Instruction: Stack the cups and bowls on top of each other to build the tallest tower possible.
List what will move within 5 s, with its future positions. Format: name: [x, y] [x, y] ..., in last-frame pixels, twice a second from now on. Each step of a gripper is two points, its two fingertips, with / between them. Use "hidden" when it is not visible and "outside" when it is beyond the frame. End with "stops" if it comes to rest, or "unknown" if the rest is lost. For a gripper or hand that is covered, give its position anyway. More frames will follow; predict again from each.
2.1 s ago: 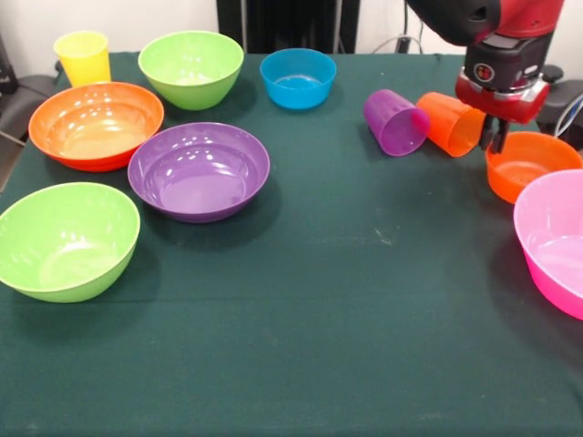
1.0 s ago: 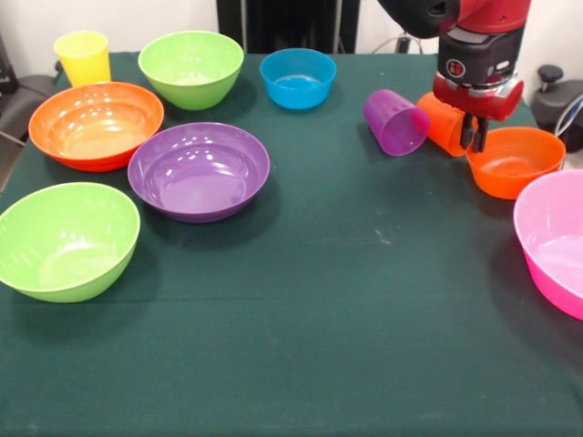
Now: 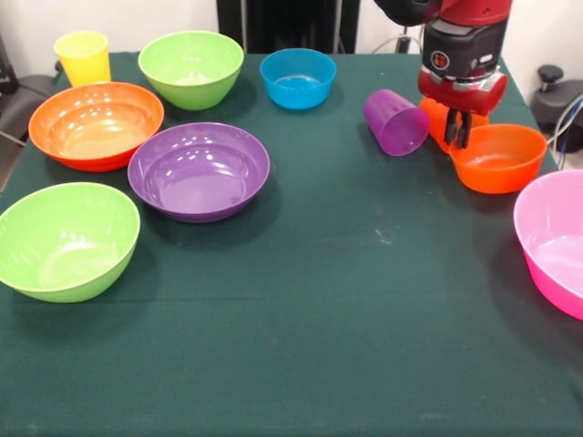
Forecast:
small orange bowl: [498, 157] [474, 155] [450, 148] [444, 144] [440, 139] [439, 138] [442, 142] [446, 148] [449, 154] [456, 179] [458, 208]
purple cup: [396, 122] [391, 123] [373, 125] [370, 125] [371, 123] [371, 122] [373, 120] [375, 116] stops
orange cup: [454, 123] [448, 117] [442, 113] [439, 111] [437, 110] [437, 110] [438, 110] [439, 111] [439, 111] [439, 111] hidden
robot gripper: [448, 143]/[462, 147] [427, 135]/[440, 139] [404, 129]/[417, 134] [400, 129]/[412, 135] [395, 134]/[408, 141] [393, 139]/[406, 145] [394, 139]/[407, 146] [399, 140]/[411, 146] [401, 142]/[413, 149] [406, 158]/[418, 164] [412, 177]/[424, 183]

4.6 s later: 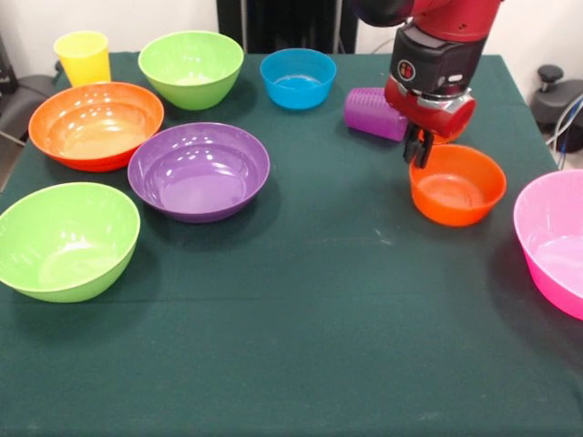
small orange bowl: [457, 185] [458, 214] [468, 232] [486, 256] [530, 270] [581, 269] [581, 259] [574, 231] [531, 193] [501, 191] [484, 191]
robot gripper: [407, 161]/[419, 168] [413, 181]/[426, 187] [430, 190]/[443, 198] [450, 209]/[464, 218] [494, 223]/[508, 232] [552, 225]/[567, 233] outside [546, 192]/[561, 199] [492, 158]/[504, 164] [458, 158]/[471, 165] [438, 162]/[450, 168]

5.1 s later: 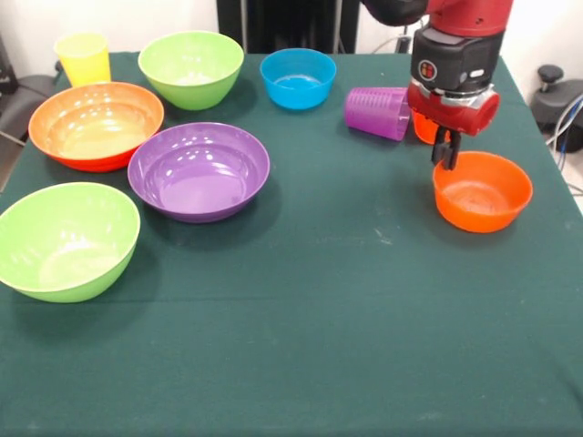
small orange bowl: [483, 191] [472, 178] [462, 171] [458, 170] [457, 170] [459, 175] [435, 174] [412, 170] [398, 165] [392, 161] [389, 157]
robot gripper: [435, 163]/[448, 169] [423, 168]/[435, 174] [414, 173]/[427, 179] [410, 177]/[424, 183] [410, 177]/[423, 183] [409, 174]/[422, 180] [389, 166]/[402, 172] [368, 154]/[380, 160] [356, 149]/[368, 156] [351, 151]/[363, 157] [347, 153]/[359, 160]

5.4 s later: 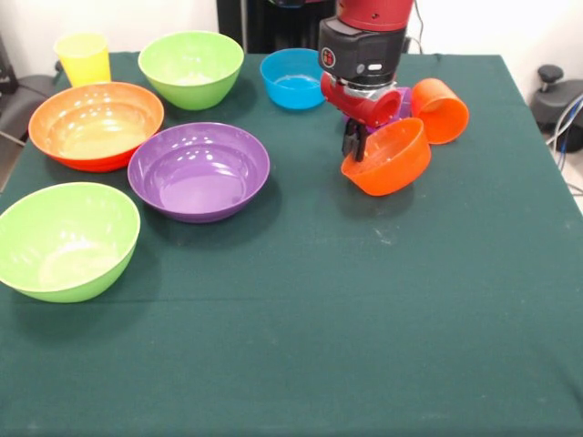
robot gripper: [345, 155]/[358, 161] [345, 155]/[358, 161] [344, 156]/[357, 162] [343, 157]/[355, 163] [343, 157]/[355, 164] [343, 157]/[355, 164] [343, 157]/[355, 164] [343, 157]/[355, 164] [339, 154]/[360, 167] [339, 149]/[367, 166] [348, 138]/[378, 156]

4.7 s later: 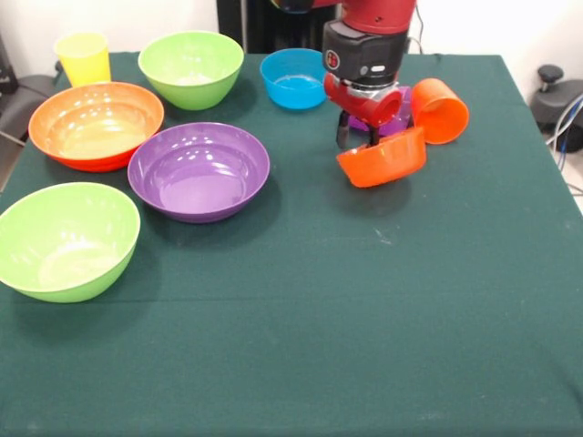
small orange bowl: [383, 157] [375, 148] [371, 153] stops
robot gripper: [341, 147]/[371, 164] [353, 132]/[383, 150] [365, 114]/[397, 133] [375, 69]/[406, 86] [381, 42]/[413, 59] [391, 59]/[421, 77] [398, 94]/[427, 114] [392, 113]/[421, 136] [386, 119]/[415, 145] [405, 127]/[438, 153] [437, 129]/[472, 154]

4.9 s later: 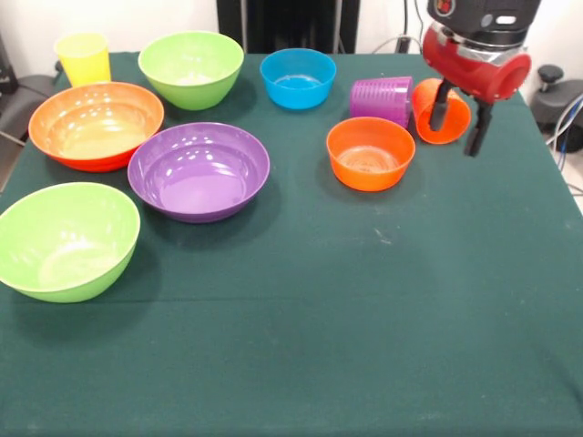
robot gripper: [435, 129]/[470, 155] [455, 127]/[494, 150] [441, 92]/[479, 115] [405, 51]/[439, 73] [379, 32]/[409, 52] [377, 23]/[407, 43] [377, 21]/[408, 41] [366, 7]/[396, 23] [353, 0]/[382, 6] outside outside

